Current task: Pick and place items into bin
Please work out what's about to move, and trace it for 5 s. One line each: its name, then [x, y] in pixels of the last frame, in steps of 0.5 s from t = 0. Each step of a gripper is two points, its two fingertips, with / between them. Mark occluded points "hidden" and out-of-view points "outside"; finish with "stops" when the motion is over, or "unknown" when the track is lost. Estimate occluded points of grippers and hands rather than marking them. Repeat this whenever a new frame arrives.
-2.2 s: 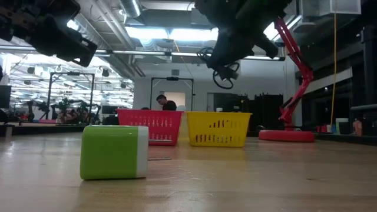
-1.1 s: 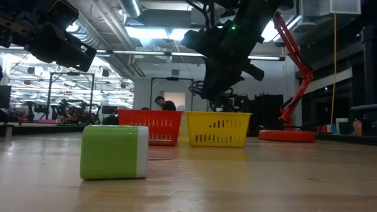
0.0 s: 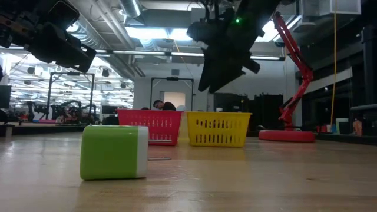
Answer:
robot's left gripper: [87, 60]/[87, 60] [90, 49]/[90, 49] [86, 44]/[86, 44] [94, 34]/[94, 34] [107, 16]/[107, 16] [123, 1]/[123, 1] [120, 34]/[116, 30] [126, 43]/[109, 19] [140, 44]/[134, 21] [136, 46]/[126, 20] [133, 89]/[122, 75]
robot's right gripper: [200, 94]/[207, 96] [206, 70]/[206, 70] [196, 66]/[196, 66] [202, 53]/[202, 53] [206, 53]/[206, 53] [210, 47]/[210, 47] [216, 34]/[216, 34] [217, 35]/[217, 35] stops

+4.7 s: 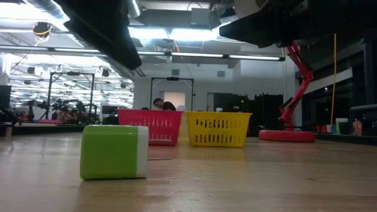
green and white plug adapter: [115, 153] [115, 153] [111, 153] [108, 152] [112, 113] [124, 44] [129, 29] [137, 44] [156, 51] [166, 56] [171, 72]
robot's left gripper: [134, 65]/[121, 43] [131, 105]/[118, 94] [115, 147]/[97, 150] [125, 152]/[111, 157] [103, 150]/[83, 154] [134, 33]/[117, 23] [137, 41]/[127, 33] [137, 52]/[125, 46] [166, 53]/[163, 51] [169, 59]/[170, 58] [163, 78]/[166, 77]
robot's right gripper: [217, 37]/[217, 37] [217, 38]/[217, 38] [217, 38]/[217, 39] [217, 38]/[217, 39] [217, 39]/[217, 39] [217, 41]/[217, 41] [217, 42]/[217, 42] [214, 45]/[214, 45] [209, 49]/[209, 49] [204, 55]/[204, 55] [203, 60]/[203, 60]

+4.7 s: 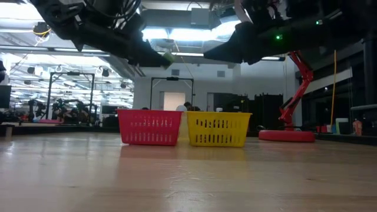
green and white plug adapter: [167, 59] [173, 80] [179, 101] hidden hidden hidden hidden hidden hidden hidden hidden
robot's left gripper: [167, 63]/[168, 62] [169, 87]/[172, 87] [175, 105]/[177, 106] [177, 118]/[178, 119] [176, 119]/[177, 122] [176, 97]/[177, 98] [159, 52]/[159, 52] [130, 53]/[130, 53] [109, 44]/[109, 44] [104, 57]/[104, 57] [103, 52]/[103, 52]
robot's right gripper: [203, 58]/[203, 58] [203, 62]/[204, 62] [204, 63]/[204, 63] [204, 63]/[204, 63] [204, 64]/[204, 64] [204, 65]/[204, 65] [206, 75]/[206, 75] [202, 62]/[202, 62] [229, 36]/[229, 36] [254, 42]/[254, 42] [283, 36]/[283, 36]

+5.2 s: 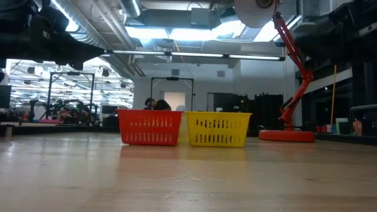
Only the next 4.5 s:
robot's right gripper: [291, 44]/[291, 44] [293, 58]/[293, 58] [294, 57]/[294, 57] [294, 57]/[294, 57] [309, 45]/[309, 45] [313, 46]/[313, 46] stops

